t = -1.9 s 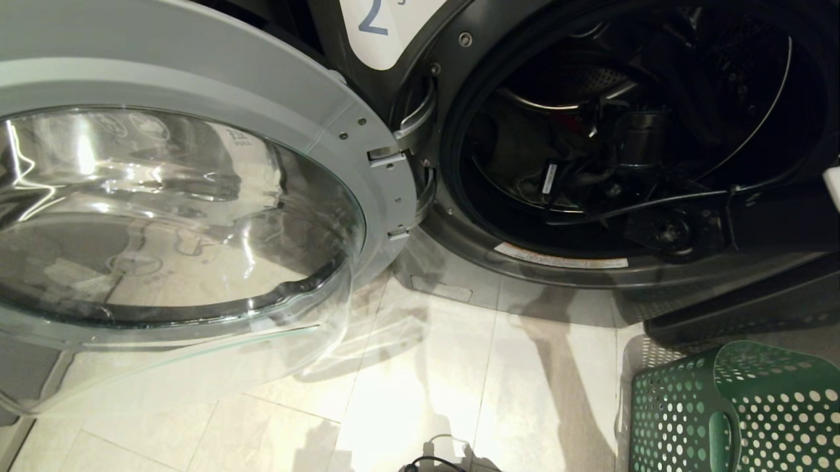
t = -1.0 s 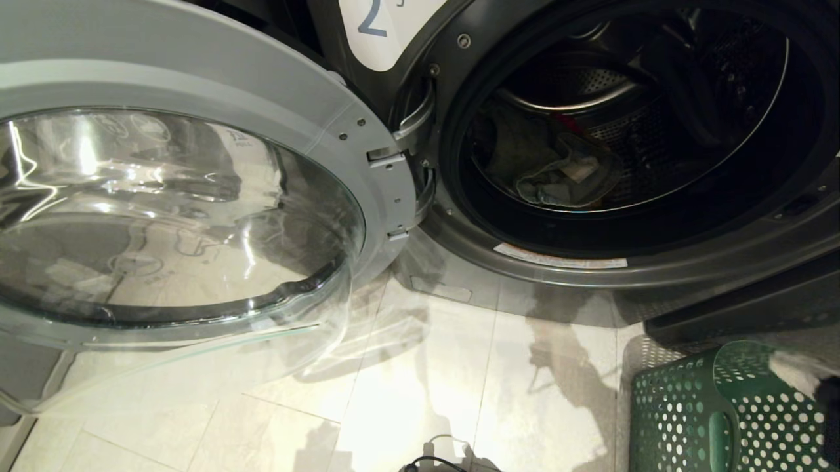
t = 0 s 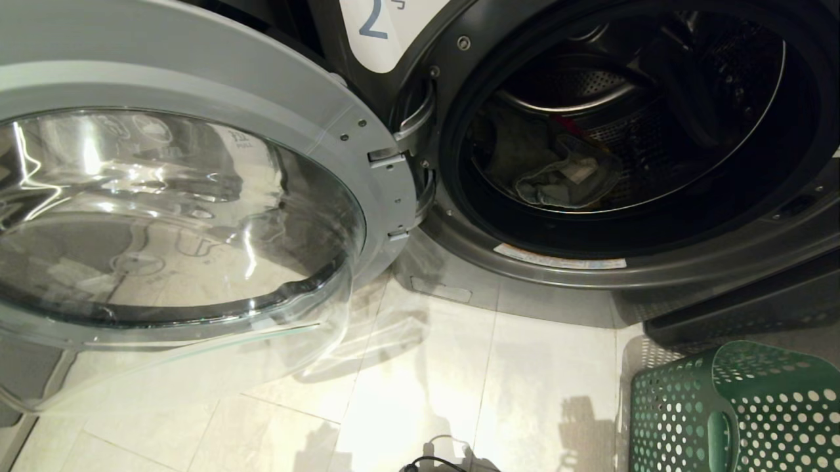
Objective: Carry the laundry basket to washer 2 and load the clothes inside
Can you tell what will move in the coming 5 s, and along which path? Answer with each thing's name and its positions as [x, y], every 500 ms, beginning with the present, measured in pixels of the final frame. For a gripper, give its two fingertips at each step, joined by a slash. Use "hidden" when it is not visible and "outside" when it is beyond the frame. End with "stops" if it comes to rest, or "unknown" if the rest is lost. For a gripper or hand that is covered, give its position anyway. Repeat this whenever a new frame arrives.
round washer door with glass window: [155, 202] [155, 202] [155, 202] [155, 202] [178, 215] [205, 231] [229, 249] [252, 268] [263, 278] stops

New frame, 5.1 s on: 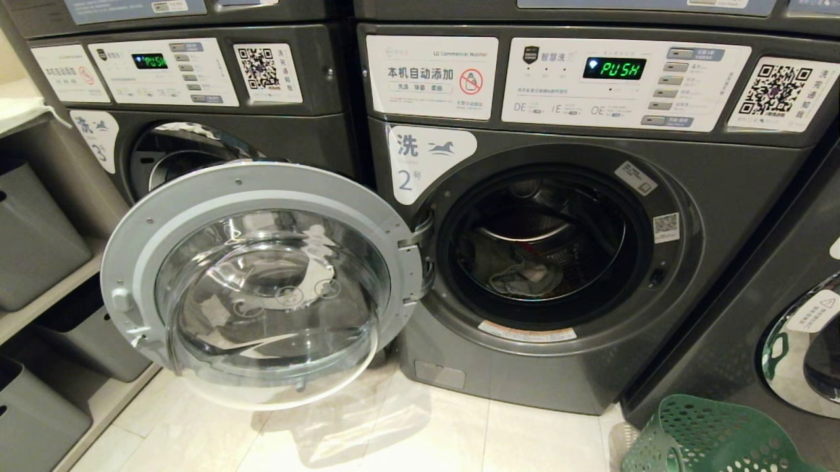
round washer door with glass window: [264, 279] [268, 271] [273, 265] stops
robot's left gripper: outside outside outside outside outside outside outside [38, 116]/[41, 116] [98, 138]/[100, 137] [155, 166]/[157, 165] [176, 184]/[177, 183]

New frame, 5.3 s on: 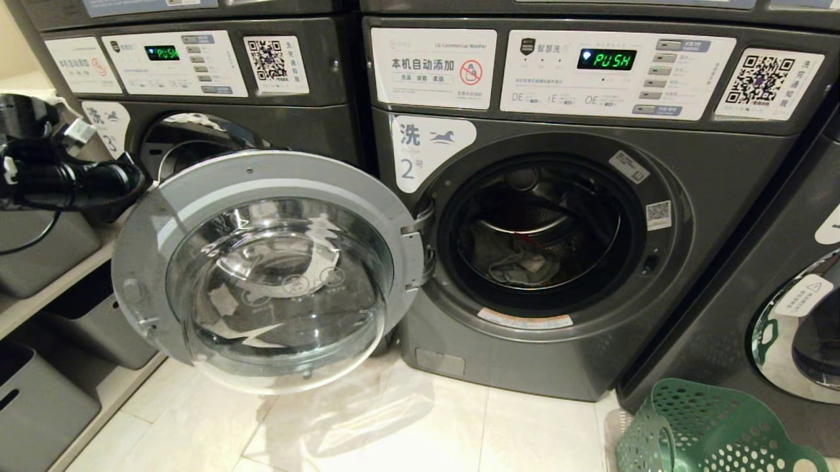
round washer door with glass window: [269, 266] [266, 283] [279, 314] [325, 343] [385, 342] [445, 340] [502, 329] [553, 292] [556, 281] [555, 271] [554, 264]
robot's left gripper: [180, 196]/[181, 195] [195, 204]/[196, 203] [226, 209]/[227, 208] [278, 226]/[280, 224] [328, 244]/[330, 243] [393, 239]/[395, 238] [482, 244]/[484, 243] [484, 182]/[486, 182] [463, 125]/[466, 124] [387, 24]/[389, 23] [342, 12]/[345, 10]
robot's right gripper: outside outside outside outside outside outside outside outside outside [691, 295]/[694, 295] [654, 278]/[656, 278]

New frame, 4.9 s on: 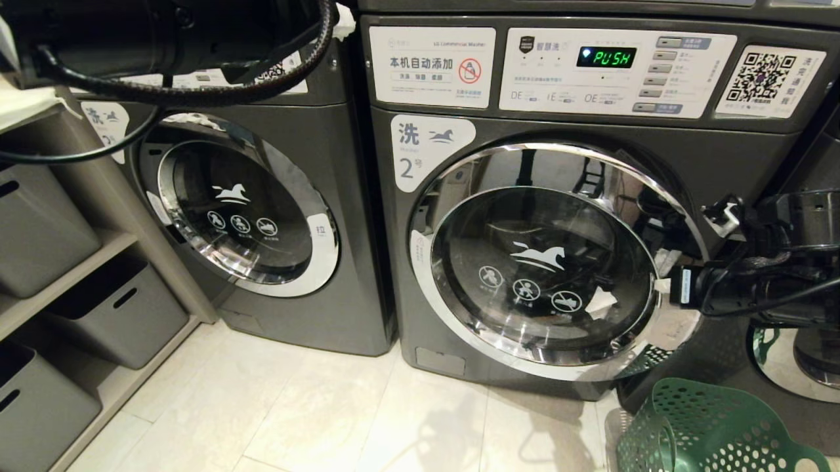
round washer door with glass window: [554, 264] [555, 264] [555, 262] [555, 250] [553, 244] [553, 242] [552, 240] [551, 239] stops
robot's left gripper: [352, 17]/[354, 16] [315, 19]/[318, 17] [295, 27]/[298, 25] [278, 29]/[281, 27] [270, 31]/[273, 29] [275, 37]/[278, 36] [257, 33]/[260, 32] [245, 30]/[248, 29] [222, 19]/[225, 18] [221, 21]/[224, 20] [218, 28]/[221, 27]
robot's right gripper: [656, 283]/[659, 283] [664, 289]/[667, 289] [678, 323]/[680, 323] [652, 306]/[654, 307] [656, 299]/[658, 299] [659, 295]/[661, 295] [656, 281]/[658, 282] [655, 283]/[657, 284] [655, 280]/[657, 280] [654, 270]/[656, 271] [656, 284]/[658, 284]

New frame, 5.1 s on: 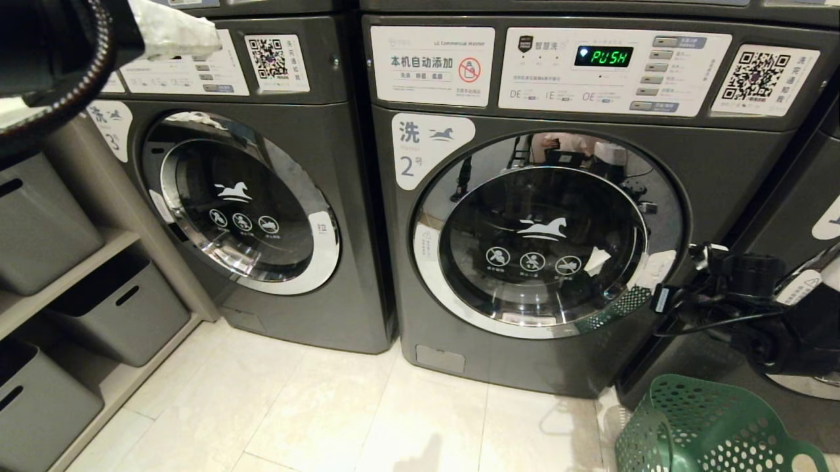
robot's left gripper: [218, 30]/[221, 28] [249, 108]/[253, 107] [171, 251]/[174, 251] [87, 385]/[90, 384] outside outside outside outside stops
robot's right gripper: [657, 290]/[659, 290] [684, 300]/[686, 300] [752, 269]/[755, 269] [771, 260]/[774, 260] [769, 265]/[772, 265] [760, 252]/[763, 252] [747, 220]/[750, 220] [741, 111]/[744, 110] [673, 105]/[676, 104] [646, 101]/[648, 101] [655, 78]/[658, 77]

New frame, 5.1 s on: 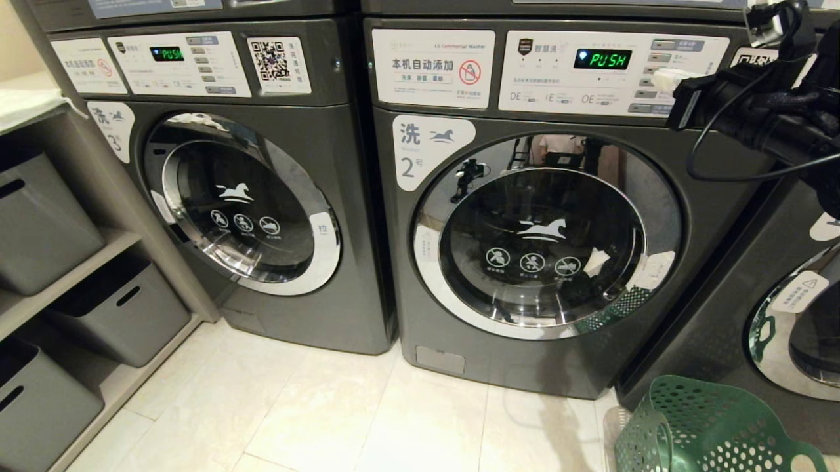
robot's right gripper: [656, 75]/[659, 75] [657, 72]/[660, 71] [647, 79]/[649, 79] [637, 86]/[639, 86] [647, 92]/[649, 92] [647, 103]/[649, 102] [642, 110]/[645, 110] [642, 109]/[644, 108] [642, 109]/[645, 109] [641, 114]/[643, 114] [643, 118]/[646, 118]

